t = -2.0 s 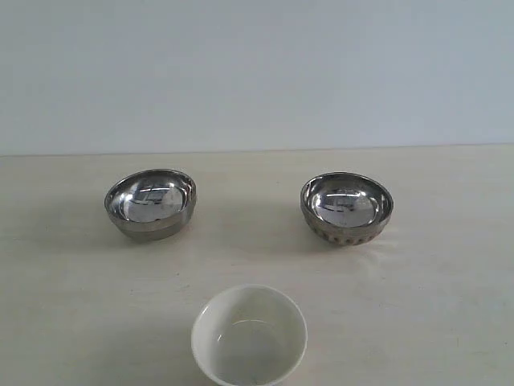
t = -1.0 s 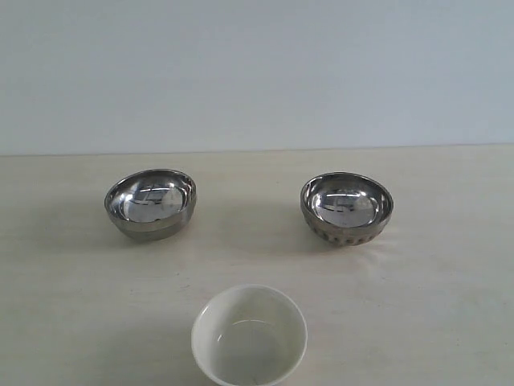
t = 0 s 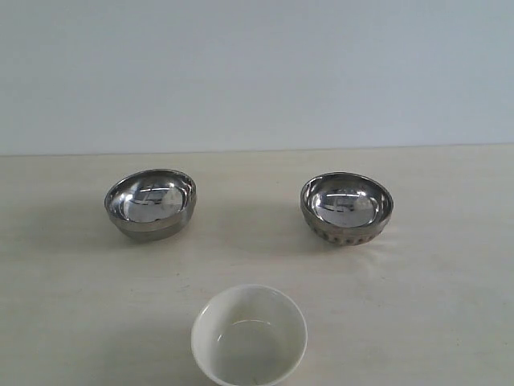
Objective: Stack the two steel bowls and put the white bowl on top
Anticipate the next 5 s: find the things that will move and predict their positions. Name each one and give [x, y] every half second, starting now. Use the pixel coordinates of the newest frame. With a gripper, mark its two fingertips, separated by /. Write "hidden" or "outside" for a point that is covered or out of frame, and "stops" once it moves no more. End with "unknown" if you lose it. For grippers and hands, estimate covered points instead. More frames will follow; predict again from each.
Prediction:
smooth steel bowl: [150, 204] [150, 204] [150, 204] [150, 204] [151, 208] [153, 212] [157, 214] [170, 209] [214, 216] [235, 230] [238, 233]
robot's left gripper: outside outside [18, 51]/[21, 49] [63, 174]/[106, 164] [102, 195]/[140, 187] [108, 204]/[141, 201] [124, 215]/[127, 215] [130, 197]/[133, 197] [190, 202]/[193, 202] [205, 214]/[208, 214] [208, 227]/[211, 227]

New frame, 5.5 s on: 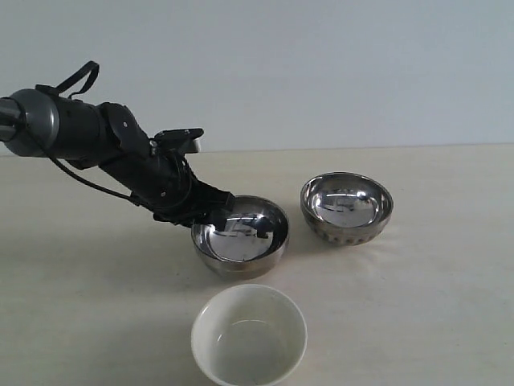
robot's left gripper: [199, 225]/[227, 227] [195, 198]/[229, 201] [196, 184]/[230, 188] [206, 154]/[238, 161] [245, 157]/[277, 165] [282, 172]/[313, 184] [280, 183]/[311, 196] [294, 183]/[326, 195] [294, 200]/[326, 211] [296, 203]/[327, 213] [315, 198]/[317, 199]

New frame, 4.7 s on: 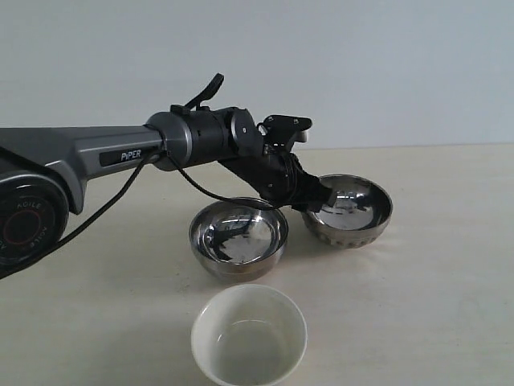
dimpled steel bowl: [346, 211] [357, 207] [343, 170] [324, 137] [289, 129] [246, 124] [238, 166] [236, 200] [236, 216] [229, 220] [231, 222]
robot's left gripper: [301, 202]/[323, 209] [325, 187]/[328, 187] [307, 142]/[309, 143] [284, 112]/[287, 112] [255, 114]/[258, 115] [206, 100]/[209, 100] [213, 163]/[216, 163] [203, 184]/[206, 185] [210, 198]/[213, 198] [198, 206]/[201, 206] [203, 204]/[206, 204]

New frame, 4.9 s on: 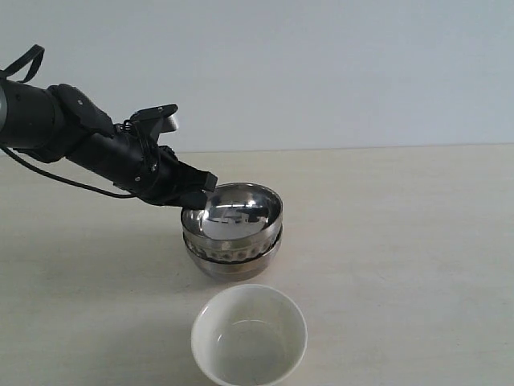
robot's left gripper: [203, 204]/[205, 205] [203, 204]/[206, 204] [203, 204]/[206, 204] [197, 204]/[213, 205] [197, 205]/[214, 206] [175, 183]/[192, 185] [148, 235]/[165, 237] [149, 304]/[166, 306] [149, 316]/[167, 317] [185, 322]/[202, 323] [187, 320]/[204, 320]

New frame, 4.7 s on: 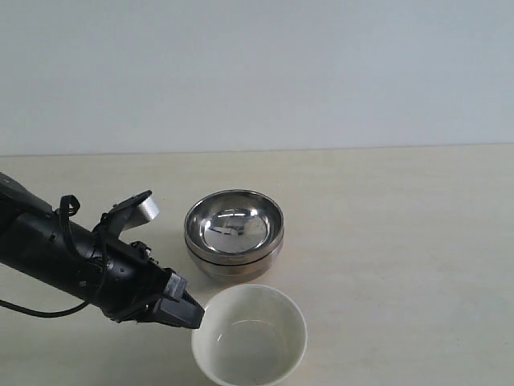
white bowl: [249, 335] [245, 335] [247, 339] [232, 338] [230, 345] [230, 329] [222, 269] [212, 200] [206, 183] [214, 183] [223, 192]
robot's left gripper: [187, 320]/[204, 321] [189, 328]/[205, 328] [198, 321]/[214, 320] [201, 345]/[210, 345] [207, 345]/[209, 346] [209, 329]/[210, 330] [192, 267]/[194, 267] [181, 202]/[184, 202] [168, 172]/[171, 172] [186, 180]/[189, 179] [196, 195]/[198, 195]

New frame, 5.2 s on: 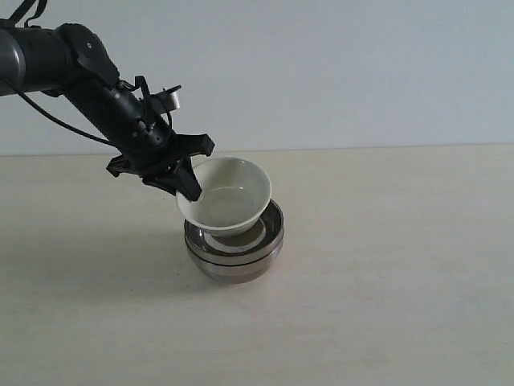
white bowl: [224, 197] [223, 204] [225, 208] [228, 216] [228, 222] [228, 222] [230, 224] [231, 226] stops
robot's left gripper: [195, 198]/[198, 198] [194, 206]/[197, 206] [195, 208]/[197, 207] [189, 207]/[209, 203] [188, 200]/[213, 194] [196, 183]/[199, 182] [197, 197]/[200, 196] [198, 204]/[200, 203] [196, 202]/[199, 202] [195, 203]/[197, 202] [195, 208]/[197, 208]

